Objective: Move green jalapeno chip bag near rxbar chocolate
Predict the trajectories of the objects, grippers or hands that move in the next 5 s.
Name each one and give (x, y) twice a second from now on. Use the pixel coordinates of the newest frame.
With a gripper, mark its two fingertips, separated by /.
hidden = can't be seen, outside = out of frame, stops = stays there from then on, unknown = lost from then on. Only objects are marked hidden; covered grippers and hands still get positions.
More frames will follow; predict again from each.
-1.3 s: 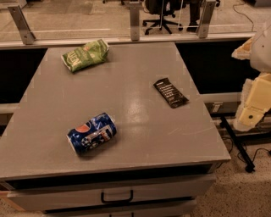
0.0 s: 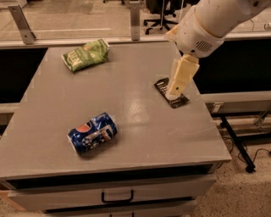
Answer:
green jalapeno chip bag: (86, 56) (86, 56) (86, 56) (86, 56) (86, 56) (86, 56) (86, 55) (86, 54) (94, 52) (105, 48) (122, 47)
robot gripper with yellow fingers: (170, 97)/(165, 36) (145, 88)/(139, 29) (134, 84)/(132, 27) (115, 77)/(120, 27) (99, 72)/(107, 31) (90, 70)/(98, 38) (88, 64)/(95, 43) (90, 58)/(93, 46) (97, 51)/(100, 45) (108, 45)/(110, 40) (125, 42)/(127, 38)

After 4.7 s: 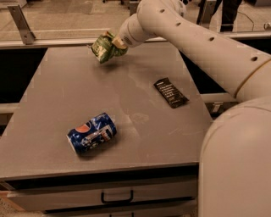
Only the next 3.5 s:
green jalapeno chip bag: (108, 47) (128, 48) (143, 55) (152, 62) (155, 64) stops
robot gripper with yellow fingers: (111, 43)/(113, 39) (132, 43)/(134, 39) (148, 51)/(149, 46) (157, 60)/(159, 52) (158, 69)/(161, 51) (157, 76)/(165, 47) (170, 75)/(180, 37) (201, 48)/(213, 10)

